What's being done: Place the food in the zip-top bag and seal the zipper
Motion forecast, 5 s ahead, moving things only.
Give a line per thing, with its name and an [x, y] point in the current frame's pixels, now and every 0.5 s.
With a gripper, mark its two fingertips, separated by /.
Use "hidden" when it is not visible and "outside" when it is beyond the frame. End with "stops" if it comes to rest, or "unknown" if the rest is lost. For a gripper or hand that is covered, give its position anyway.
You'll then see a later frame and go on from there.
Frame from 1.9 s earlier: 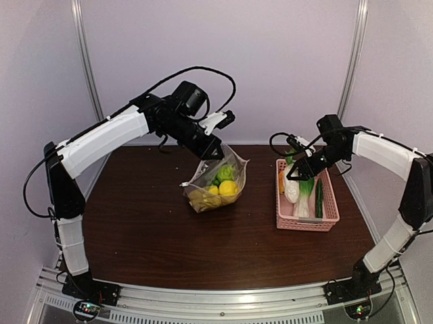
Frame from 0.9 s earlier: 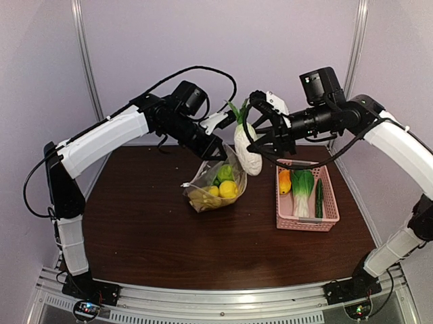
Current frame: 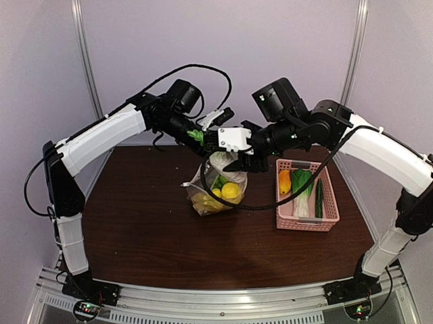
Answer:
white radish with green leaves: [221, 161] [215, 193] [215, 191] [215, 189] [221, 175] [218, 168] [219, 180] [224, 161] [223, 162] [238, 179] [237, 176]
clear zip-top bag of produce: [217, 184] [217, 184] [216, 184] [217, 185] [220, 193] [217, 167] [218, 180] [223, 176] [221, 161] [229, 191] [228, 189]
robot's left gripper: [227, 158]/[227, 158] [227, 158]/[227, 158] [227, 158]/[227, 158] [226, 159]/[226, 159] [223, 150]/[223, 150] [219, 135]/[219, 135] [226, 146]/[226, 146] [220, 150]/[220, 150] [222, 133]/[222, 133] [222, 150]/[231, 159] [146, 134]/[168, 145]
robot's right gripper: [224, 169]/[223, 149] [227, 189]/[222, 161] [239, 205]/[230, 182] [231, 198]/[231, 198] [226, 163]/[226, 163] [224, 162]/[224, 162] [218, 174]/[218, 174] [217, 154]/[217, 154] [227, 158]/[227, 158] [230, 156]/[230, 156] [231, 155]/[231, 155]

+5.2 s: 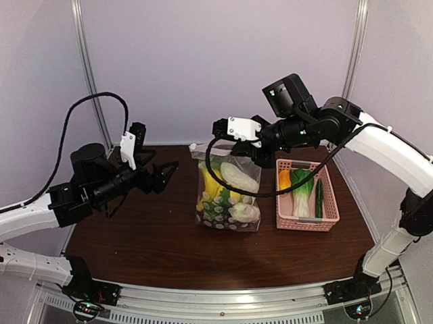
white radish with green leaves: [237, 176] [243, 182] [244, 185] [240, 184] [221, 176] [221, 177] [228, 178] [235, 179] [232, 180] [227, 183] [226, 185]
clear zip-top bag of produce: [228, 188] [234, 194] [235, 196] [231, 193] [214, 183] [214, 184] [219, 184] [226, 184] [223, 185] [219, 189] [219, 190]
robot's left gripper: [155, 151]/[177, 162] [188, 156]/[202, 167] [205, 153]/[210, 159] [207, 155]/[208, 156] [195, 153]/[195, 153] [195, 157]/[195, 157] [195, 159]/[195, 159] [189, 157]/[189, 157] [194, 157]/[194, 157] [193, 163]/[193, 163] [192, 169]/[192, 169]
robot's right gripper: [232, 153]/[232, 153] [237, 156]/[237, 155] [235, 157]/[235, 156] [235, 157]/[235, 155] [256, 157]/[261, 134] [263, 166]/[264, 145] [258, 158]/[259, 155] [273, 151]/[273, 151] [265, 164]/[263, 147] [210, 150]/[209, 134] [191, 159]/[190, 143]

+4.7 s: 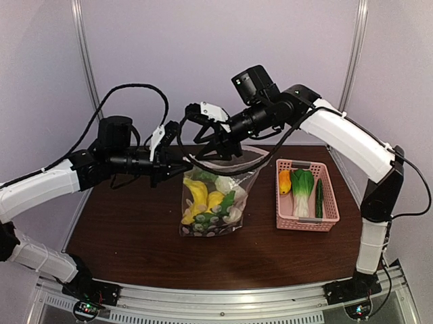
robot's left gripper: [192, 166]/[192, 166] [191, 168]/[191, 168] [188, 166]/[188, 166] [188, 166]/[188, 166] [185, 166]/[185, 166] [182, 164]/[183, 164] [183, 162]/[183, 162] [183, 162]/[183, 162] [183, 162]/[183, 162] [183, 162]/[183, 162] [191, 158]/[191, 158]
robot's right gripper: [197, 158]/[196, 142] [192, 159]/[191, 143] [186, 165]/[185, 150] [184, 164]/[183, 156] [184, 160]/[184, 158] [195, 155]/[195, 154] [221, 151]/[220, 150] [246, 152]/[246, 150] [260, 153]/[260, 151] [266, 153]/[266, 151] [271, 149]/[272, 135]

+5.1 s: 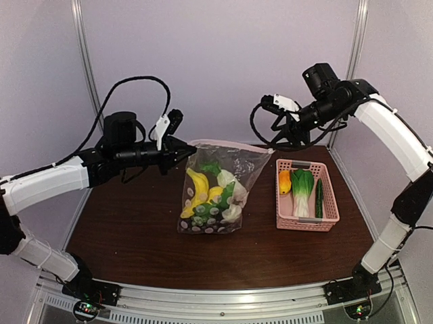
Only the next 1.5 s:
white radish with green leaves: [228, 182] [239, 154] [247, 192] [245, 213]
clear zip-top bag of produce: [219, 184] [231, 153] [238, 191] [236, 207]
robot's left gripper: [195, 149]/[195, 149] [215, 117]/[215, 117] [213, 202]/[214, 203] [193, 171]/[202, 193]
robot's right gripper: [272, 145]/[274, 129] [296, 136]/[302, 119] [295, 162]/[300, 144] [303, 153]/[320, 136]

